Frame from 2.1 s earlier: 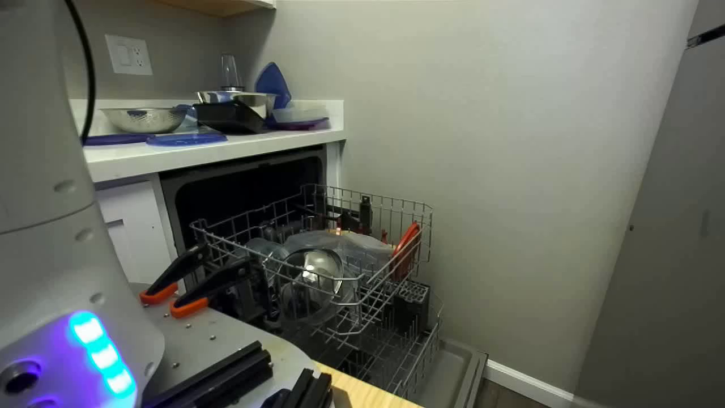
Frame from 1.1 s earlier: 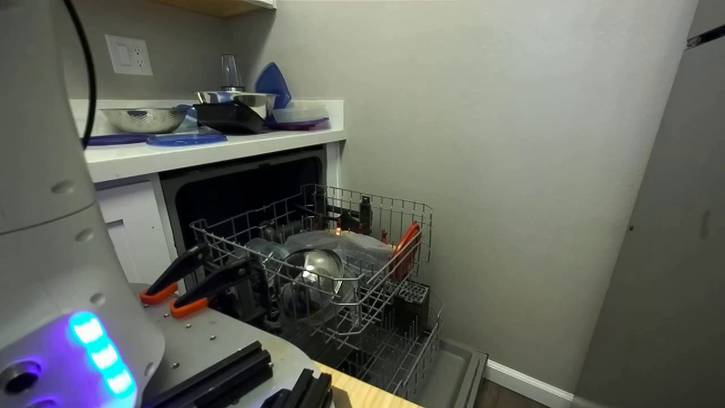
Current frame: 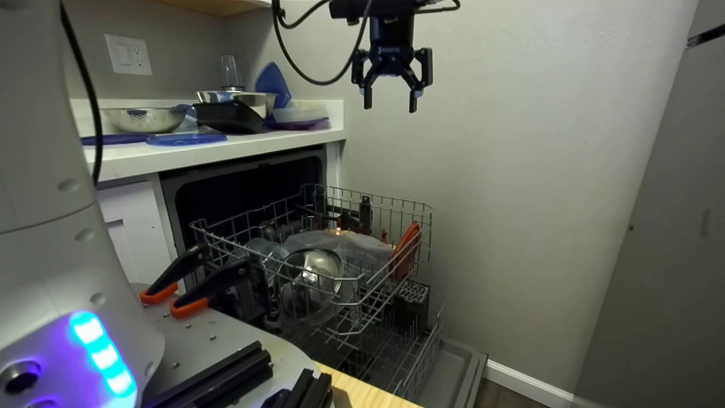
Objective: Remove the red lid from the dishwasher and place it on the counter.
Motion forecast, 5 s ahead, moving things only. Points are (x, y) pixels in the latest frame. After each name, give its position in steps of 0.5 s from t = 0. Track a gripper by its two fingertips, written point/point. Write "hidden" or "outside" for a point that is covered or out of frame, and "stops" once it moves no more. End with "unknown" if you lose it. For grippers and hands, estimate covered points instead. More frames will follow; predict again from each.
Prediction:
gripper: (411, 112)/(370, 110) (407, 140)/(369, 138) (405, 147)/(369, 145) (405, 147)/(369, 145) (410, 156)/(375, 154) (413, 175)/(380, 172) (411, 189)/(380, 183) (421, 206)/(391, 202) (425, 219)/(394, 215) (420, 229)/(391, 225) (418, 227)/(389, 222)

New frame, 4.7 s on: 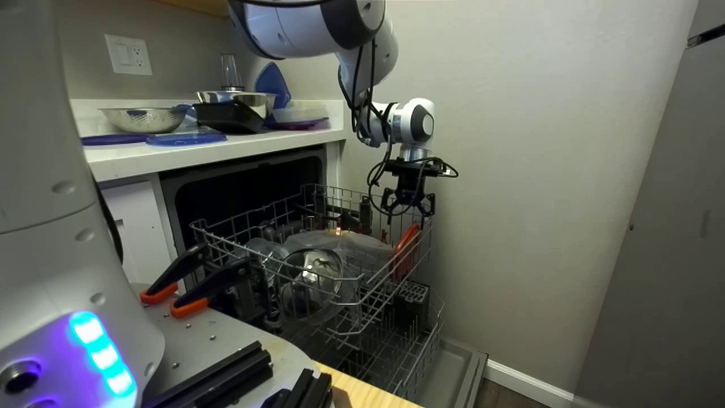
red lid: (406, 252) (406, 252) (406, 252) (406, 252) (406, 252) (404, 251) (401, 250) (403, 243) (408, 231) (410, 226) (411, 227)
gripper: (421, 230)/(391, 226) (416, 224)/(387, 218) (416, 222)/(388, 217) (419, 222)/(391, 217) (419, 228)/(391, 223) (416, 231)/(392, 226) (410, 230)/(400, 228) (414, 231)/(410, 230) (420, 216)/(416, 215) (422, 199)/(418, 199) (417, 176)/(413, 175)

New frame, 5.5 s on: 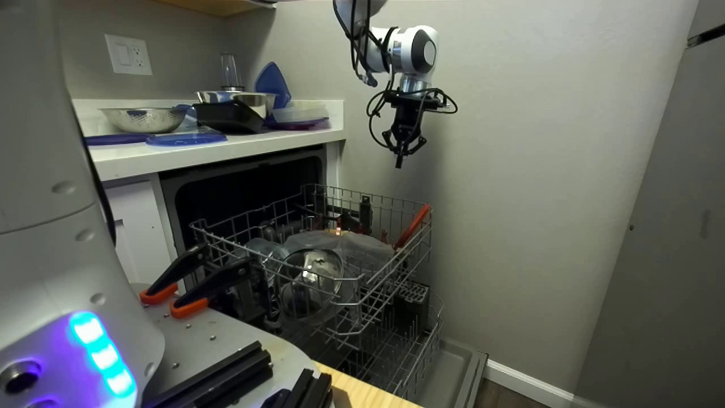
red lid: (412, 228) (412, 228) (412, 228) (412, 228) (412, 228) (412, 228) (412, 228) (410, 225) (405, 218) (392, 196) (382, 173)
gripper: (399, 169)/(399, 169) (400, 175)/(392, 173) (424, 180)/(400, 176) (441, 191)/(408, 187) (442, 203)/(411, 199) (453, 210)/(422, 207) (439, 208)/(412, 204) (430, 211)/(416, 209) (425, 210)/(421, 210) (409, 180)/(405, 180) (401, 163)/(397, 162)

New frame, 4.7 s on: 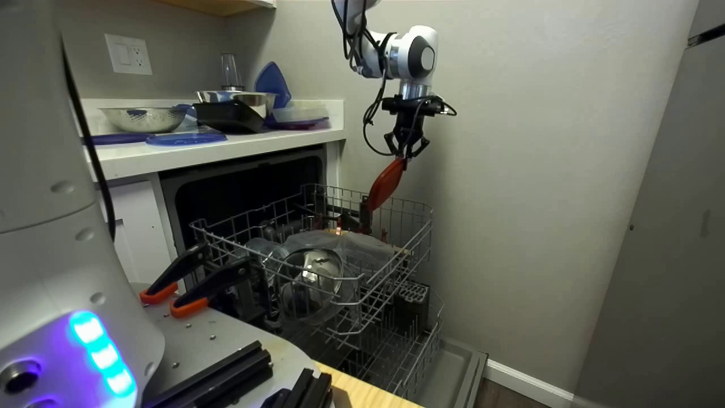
red lid: (385, 184) (380, 168) (377, 145) (381, 114) (392, 100) (377, 119) (342, 125) (307, 125) (272, 126) (248, 125) (236, 133)
gripper: (404, 171)/(400, 170) (398, 159)/(395, 159) (388, 127)/(384, 127) (391, 94)/(388, 95) (413, 79)/(409, 79) (397, 109)/(394, 109) (361, 117)/(358, 115) (329, 123)/(325, 121) (294, 126)/(292, 123) (273, 123)/(270, 120) (260, 133)/(257, 130)

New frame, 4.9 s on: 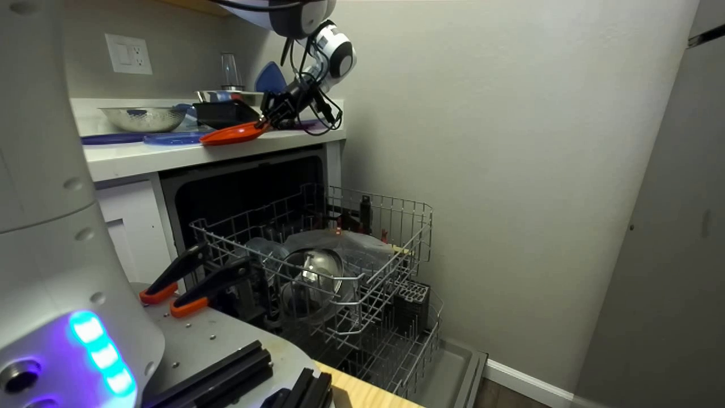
red lid: (236, 134) (242, 131) (238, 122) (233, 114) (221, 116) (208, 119) (202, 124) (201, 131) stops
flat blue lid: (182, 138) (178, 139) (177, 139) (176, 139) (172, 140) (167, 140) stops
gripper: (259, 133)/(257, 130) (266, 128)/(263, 125) (264, 117)/(261, 114) (258, 111)/(255, 108) (253, 116)/(250, 114) (238, 123)/(234, 120) (229, 124)/(225, 121) (235, 131)/(220, 116) (251, 135)/(226, 113) (270, 131)/(243, 114) (295, 128)/(268, 117)

